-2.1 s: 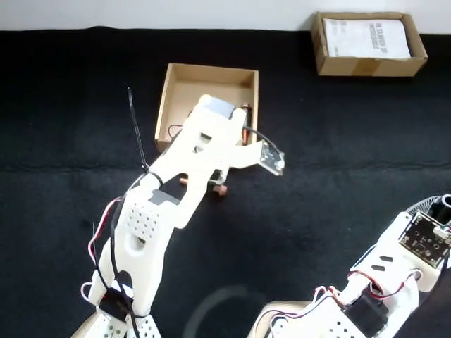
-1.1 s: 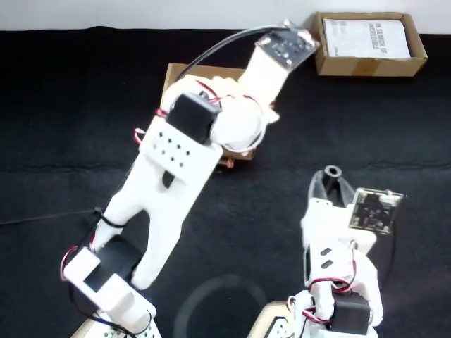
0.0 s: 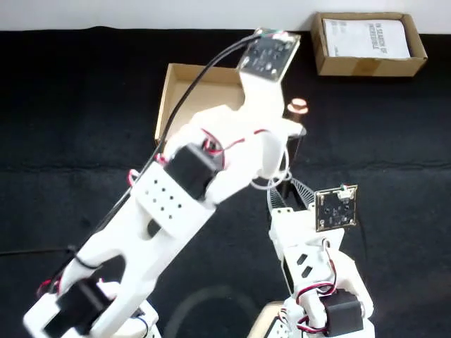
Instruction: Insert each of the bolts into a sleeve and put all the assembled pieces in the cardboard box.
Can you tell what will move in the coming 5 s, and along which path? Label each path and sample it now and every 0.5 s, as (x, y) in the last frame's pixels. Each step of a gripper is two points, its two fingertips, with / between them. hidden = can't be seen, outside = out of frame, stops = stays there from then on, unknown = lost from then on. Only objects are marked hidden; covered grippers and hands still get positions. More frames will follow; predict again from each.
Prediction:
copper bolt: (292, 127) (290, 130) (288, 130) (287, 131) (285, 136) (284, 140) (286, 131) (283, 132) (269, 144) (238, 145) (246, 148)
black sleeve: (283, 184) (283, 184) (284, 181) (285, 179) (285, 178) (285, 178) (284, 179) (283, 185) (266, 189) (251, 189) (247, 191)
left gripper: (288, 120)/(301, 125) (285, 121)/(298, 125) (283, 122)/(296, 126) (282, 123)/(295, 127) (280, 128)/(293, 132) (279, 131)/(292, 135) (281, 122)/(293, 127) (278, 125)/(290, 129) (263, 136)/(276, 142) (230, 136)/(243, 142) (239, 140)/(252, 145)
right gripper: (272, 179)/(292, 179) (272, 179)/(292, 179) (273, 177)/(293, 176) (273, 176)/(293, 173) (273, 173)/(292, 171) (273, 173)/(292, 170) (273, 174)/(292, 172) (273, 182)/(291, 181) (254, 187)/(271, 182) (239, 186)/(258, 183) (235, 189)/(255, 184)

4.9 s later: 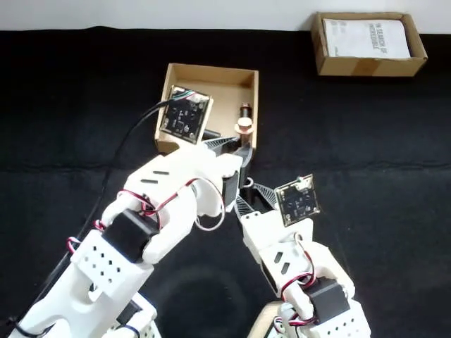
copper bolt: (245, 146) (251, 156) (251, 157) (251, 160) (248, 163) (243, 162) (227, 119) (219, 105) (223, 120) (223, 124) hidden
black sleeve: (247, 191) (247, 191) (249, 190) (250, 189) (248, 181) (243, 163) (227, 117) (218, 103) (221, 117) hidden hidden
left gripper: (237, 138)/(250, 144) (245, 149)/(257, 153) (245, 148)/(258, 152) (245, 151)/(257, 155) (232, 165)/(249, 173) (200, 191)/(230, 207) (131, 197)/(142, 201) (80, 211)/(85, 211) (67, 217)/(72, 217) (66, 218)/(71, 218) (59, 221)/(64, 221)
right gripper: (235, 189)/(254, 184) (235, 189)/(255, 184) (238, 187)/(256, 182) (239, 186)/(257, 181) (236, 179)/(255, 173) (230, 161)/(251, 154) (217, 118)/(236, 112) (213, 107)/(227, 100) (215, 120)/(229, 112) (198, 140)/(215, 130) (185, 176)/(200, 163)

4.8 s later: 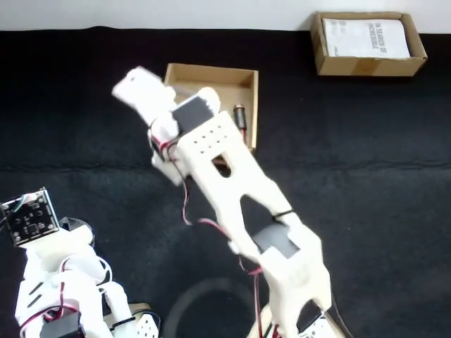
black sleeve: hidden hidden hidden hidden hidden (214, 82) (330, 146) (389, 221) (394, 246) (394, 245) (396, 242)
open shallow cardboard box: (207, 111) (207, 111) (207, 111) (207, 110) (207, 109) (207, 109) (207, 109) (207, 109) (207, 109) (209, 105) (210, 100)
copper bolt with black sleeve: (240, 124) (240, 124) (240, 124) (240, 124) (240, 124) (240, 124) (240, 124) (240, 124) (240, 124) (242, 118) (245, 110)
left gripper: (64, 218)/(69, 218) (52, 224)/(57, 224) (47, 225)/(52, 225) (48, 229)/(53, 229) (49, 232)/(54, 232) (94, 214)/(101, 213) (119, 189)/(133, 190) (173, 171)/(182, 181) (206, 157)/(208, 172) (215, 152)/(215, 166) (219, 149)/(219, 160)
right gripper: (183, 172)/(200, 160) (189, 182)/(200, 168) (185, 173)/(192, 160) (185, 159)/(193, 147) (185, 146)/(193, 134) (210, 93)/(227, 80) (313, 152)/(343, 145) (374, 221)/(400, 227) (382, 247)/(407, 253) (384, 247)/(408, 251) (386, 244)/(409, 247)

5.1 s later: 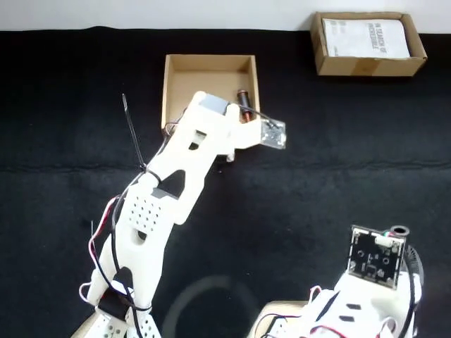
copper bolt: (212, 152) (203, 151) (194, 150) (185, 149) (241, 149) (237, 149) (237, 149) (238, 151) (240, 155) (242, 158) (230, 118)
black sleeve: (396, 241) (345, 234) (295, 227) (244, 220) (240, 196) (237, 193) (237, 193) (238, 189) (240, 176) (241, 163) (229, 117)
left gripper: (220, 149)/(220, 159) (204, 141)/(212, 151) (187, 134)/(203, 143) (171, 127)/(195, 134) (233, 130)/(251, 139) (228, 130)/(247, 138) (230, 133)/(247, 139) (220, 148)/(234, 152) (190, 179)/(201, 183) (161, 210)/(168, 213) (125, 211)/(130, 213)
right gripper: (386, 243)/(409, 246) (335, 237)/(357, 236) (284, 231)/(305, 226) (233, 225)/(253, 215) (228, 200)/(248, 192) (224, 197)/(243, 185) (225, 198)/(244, 186) (227, 193)/(245, 181) (228, 178)/(247, 169) (230, 164)/(249, 156) (218, 119)/(239, 113)

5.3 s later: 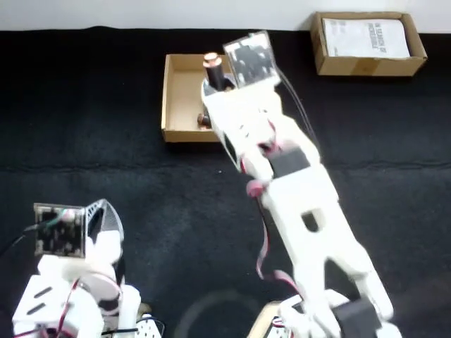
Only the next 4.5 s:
copper bolt: (217, 77) (228, 75) hidden hidden (235, 106) stops
black sleeve: (216, 75) (226, 72) hidden hidden (232, 101) stops
left gripper: (101, 200)/(106, 200) (99, 210)/(104, 210) (105, 226)/(111, 227) (107, 234)/(113, 234) (108, 236)/(113, 237) (114, 238)/(120, 239) (124, 241)/(130, 242) stops
right gripper: (205, 80)/(227, 75) (219, 79)/(235, 73) (224, 95)/(239, 89) (226, 85)/(250, 77) (262, 89)/(294, 75) (284, 134)/(312, 121) (280, 198)/(300, 191) (279, 237)/(291, 234) (280, 236)/(289, 234) (278, 232)/(285, 231)

